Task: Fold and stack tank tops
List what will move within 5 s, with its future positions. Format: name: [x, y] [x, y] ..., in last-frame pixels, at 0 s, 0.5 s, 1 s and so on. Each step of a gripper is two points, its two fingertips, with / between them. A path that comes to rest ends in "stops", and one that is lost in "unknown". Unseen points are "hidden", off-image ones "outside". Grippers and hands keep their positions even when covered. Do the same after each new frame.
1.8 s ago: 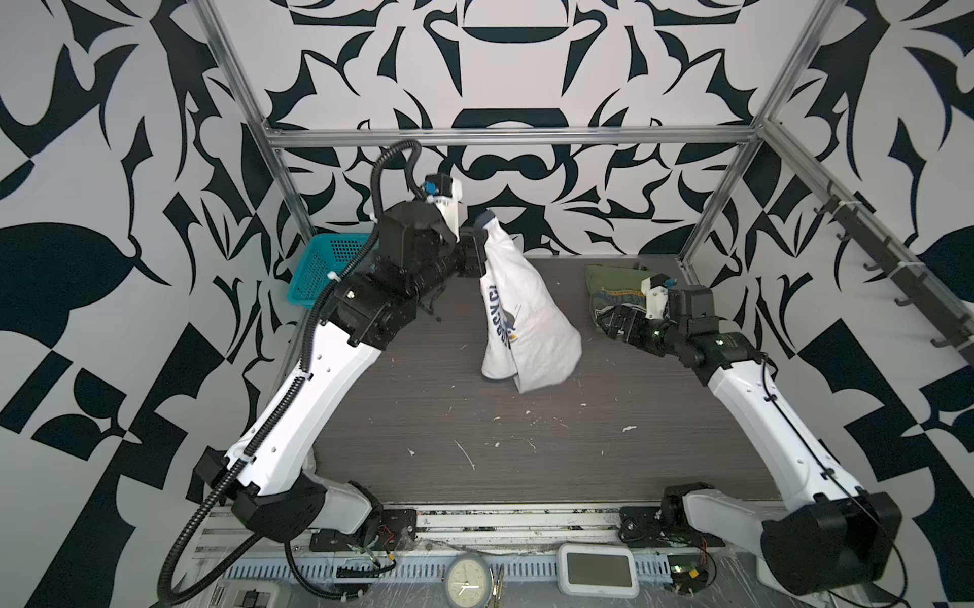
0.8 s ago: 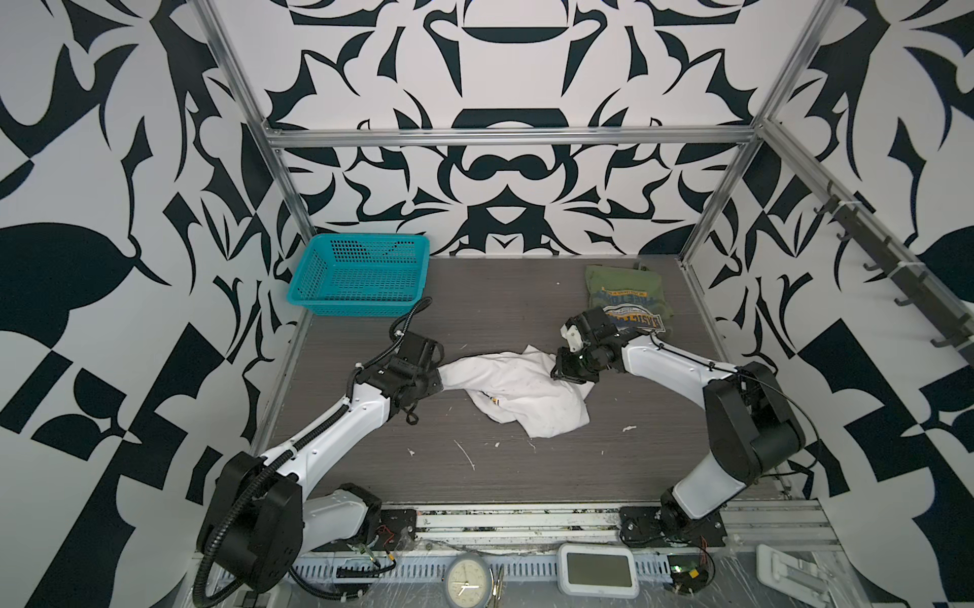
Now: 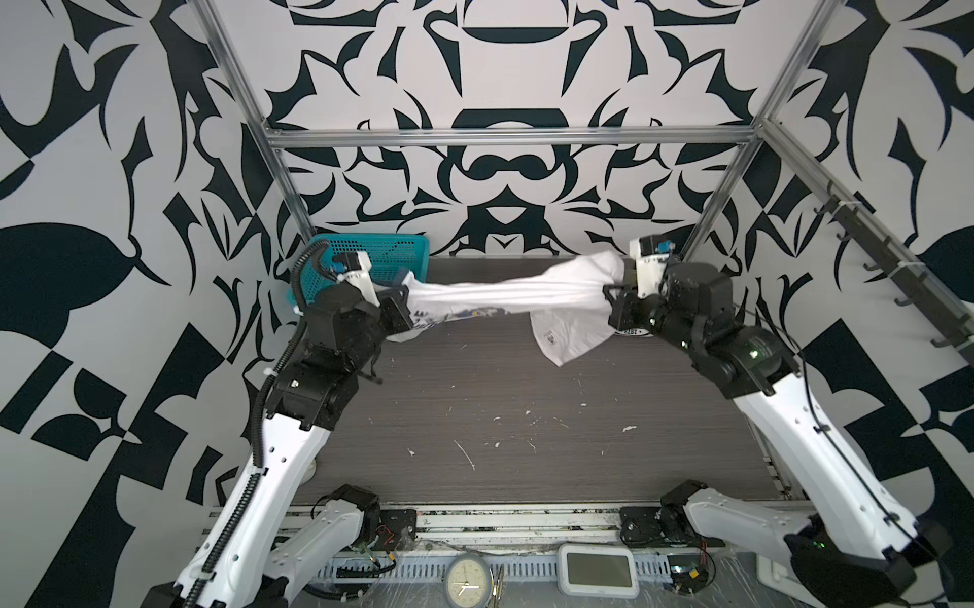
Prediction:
white tank top with navy trim: [536, 301] [496, 372] [496, 372] [496, 372] [496, 372] [496, 371] [512, 333] [525, 302] [529, 293] [524, 332] [527, 272]
robot's left gripper: [406, 289]/[407, 289] [405, 419]/[431, 405] [402, 401]/[429, 387] [413, 424]/[436, 413] [421, 419]/[432, 414] [427, 413]/[429, 412] [437, 339]/[439, 339] [439, 196]/[441, 195] [443, 274]/[445, 274] [453, 344]/[455, 343] [440, 197]/[442, 197]
robot's right gripper: [603, 288]/[603, 288] [587, 403]/[615, 405] [585, 388]/[611, 394] [576, 386]/[598, 391] [573, 377]/[579, 378] [582, 376]/[582, 376] [606, 317]/[606, 317] [638, 193]/[638, 193] [644, 276]/[644, 276] [633, 342]/[634, 342] [635, 199]/[635, 199]

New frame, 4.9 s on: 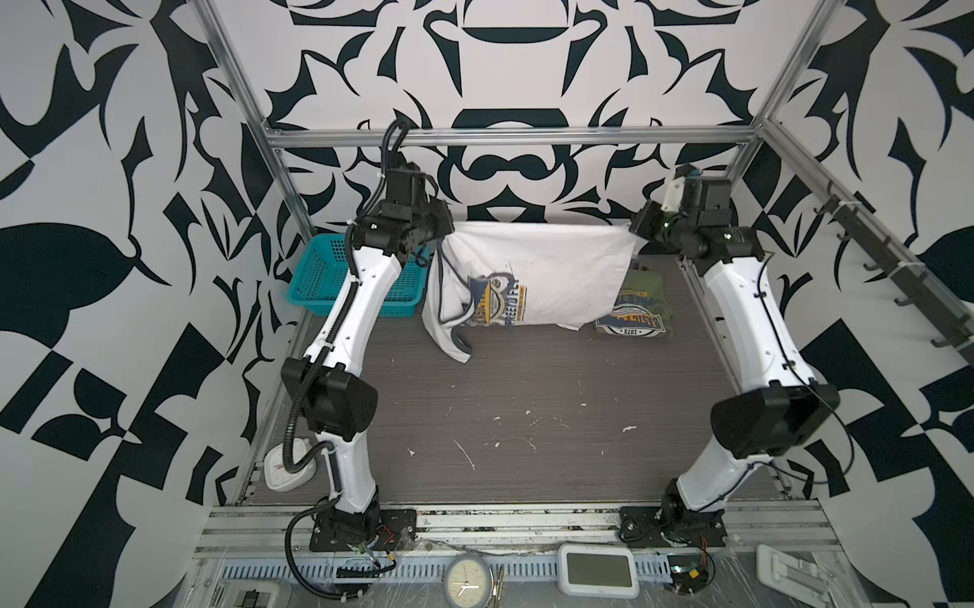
white tank top with navy trim: [527, 278] [531, 230] [528, 272] [525, 328] [521, 369] [518, 369] [516, 370] [514, 371] [510, 371] [508, 381] [507, 392]
robot's left gripper: [443, 217]/[445, 217] [429, 157]/[431, 157] [451, 314]/[453, 314] [449, 413]/[470, 408] [388, 385]/[414, 369] [396, 389]/[415, 373] [362, 418]/[380, 393] [380, 392]/[398, 370] [365, 411]/[380, 384] [357, 409]/[372, 382] [388, 361]/[413, 342]
robot's right gripper: [634, 216]/[634, 216] [657, 147]/[657, 147] [627, 318]/[627, 319] [632, 398]/[649, 408] [610, 370]/[632, 381] [578, 376]/[603, 386] [580, 388]/[609, 400] [579, 377]/[607, 389] [576, 381]/[606, 393] [576, 408]/[612, 423] [550, 355]/[585, 364]

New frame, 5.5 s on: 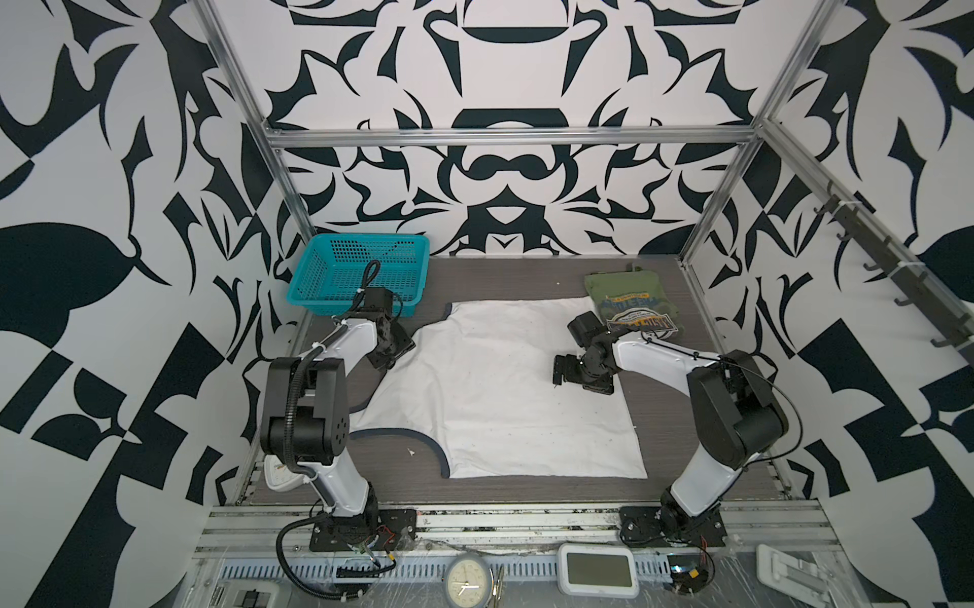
robot's left gripper: [392, 361]/[410, 347] [418, 364]/[442, 352] [411, 339]/[429, 328] [403, 346]/[415, 337] [406, 340]/[417, 331] [405, 344]/[413, 336] [405, 349]/[411, 341] [367, 361]/[371, 351] [357, 356]/[363, 343] [391, 322]/[405, 308] [428, 307]/[447, 297]
robot's right gripper: [554, 382]/[590, 389] [555, 384]/[590, 391] [555, 384]/[590, 391] [555, 384]/[590, 391] [555, 384]/[590, 391] [554, 385]/[590, 391] [554, 385]/[590, 391] [556, 384]/[591, 391] [556, 383]/[591, 390] [573, 316]/[602, 325] [570, 295]/[589, 301]

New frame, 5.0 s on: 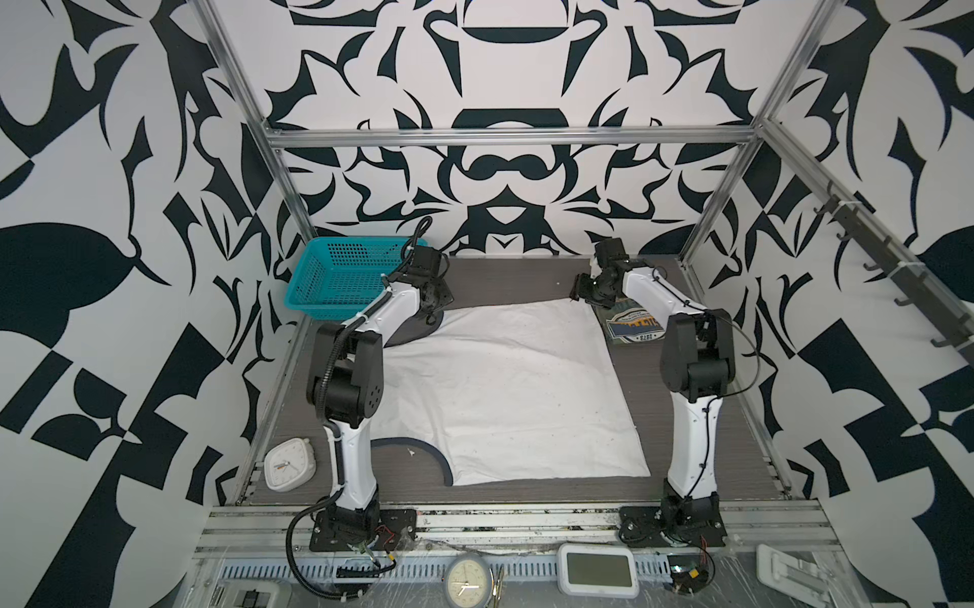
white tank top with navy trim: [504, 394] [504, 394] [504, 394] [505, 394] [518, 389] [519, 389] [517, 392] [516, 403] [516, 406] stops
robot's left gripper: [428, 307]/[446, 297] [433, 315]/[451, 309] [436, 314]/[448, 309] [442, 310]/[447, 308] [464, 304]/[466, 304] [458, 301]/[460, 300] [460, 309]/[462, 309] [459, 340]/[460, 340] [448, 376]/[464, 373] [470, 351]/[489, 347] [457, 382]/[475, 377]
robot's right gripper: [570, 295]/[589, 301] [571, 293]/[589, 298] [574, 296]/[587, 298] [583, 297]/[587, 298] [604, 300]/[604, 300] [603, 299]/[604, 299] [613, 319]/[614, 319] [627, 349]/[627, 350] [630, 359]/[647, 369] [598, 348]/[616, 356] [605, 361]/[621, 372]

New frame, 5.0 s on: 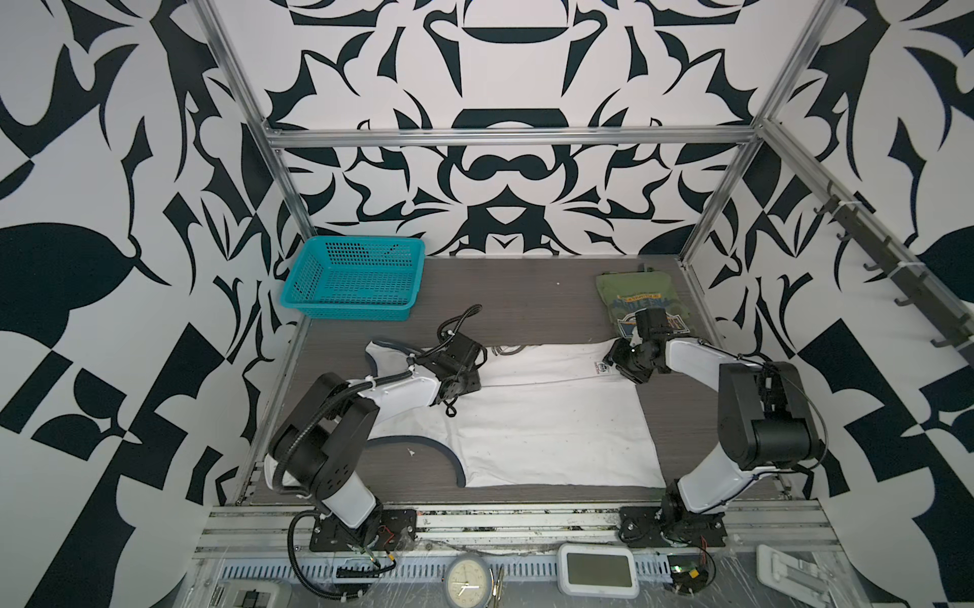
white tank top with navy trim: [516, 412] [516, 412] [516, 412] [516, 412] [516, 412] [516, 411] [516, 409] [502, 392] stops
robot's left gripper: [456, 382]/[473, 377] [410, 344]/[429, 332] [412, 340]/[428, 329] [389, 360]/[402, 348] [382, 358]/[392, 346] [401, 357]/[419, 343] [420, 385]/[438, 373] [403, 377]/[421, 361] [422, 426]/[449, 414] [438, 468]/[460, 460] [446, 470]/[465, 463]
robot's right gripper: [605, 361]/[622, 372] [609, 361]/[625, 373] [609, 361]/[625, 373] [609, 361]/[625, 373] [608, 360]/[624, 372] [607, 367]/[631, 379] [591, 384]/[615, 395] [583, 365]/[606, 376] [623, 407]/[649, 420] [634, 440]/[656, 453] [633, 442]/[649, 453]

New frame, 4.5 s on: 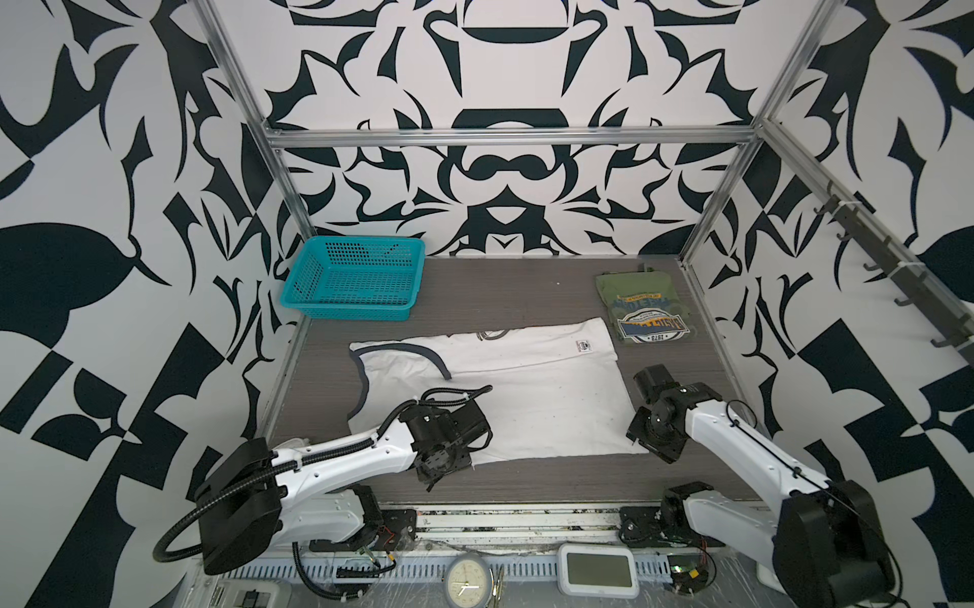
white tank top with navy trim: [502, 392] [502, 392] [502, 392] [499, 387] [491, 378] [489, 372] [489, 371] [490, 369] [492, 367] [497, 366] [511, 369]
robot's left gripper: [438, 468]/[460, 460] [446, 470]/[465, 463] [453, 467]/[461, 464] [460, 449]/[463, 448] [451, 412]/[454, 411] [454, 386]/[457, 384] [440, 381]/[454, 376] [456, 389]/[474, 383] [455, 380]/[472, 375] [468, 382]/[486, 377] [414, 408]/[438, 394]
robot's right gripper: [634, 440]/[656, 453] [633, 442]/[649, 453] [632, 441]/[636, 444] [635, 427]/[636, 427] [619, 378]/[620, 378] [618, 377]/[619, 377] [609, 358]/[627, 366] [578, 370]/[597, 375] [577, 359]/[595, 363] [603, 369]/[621, 376] [611, 372]/[629, 380]

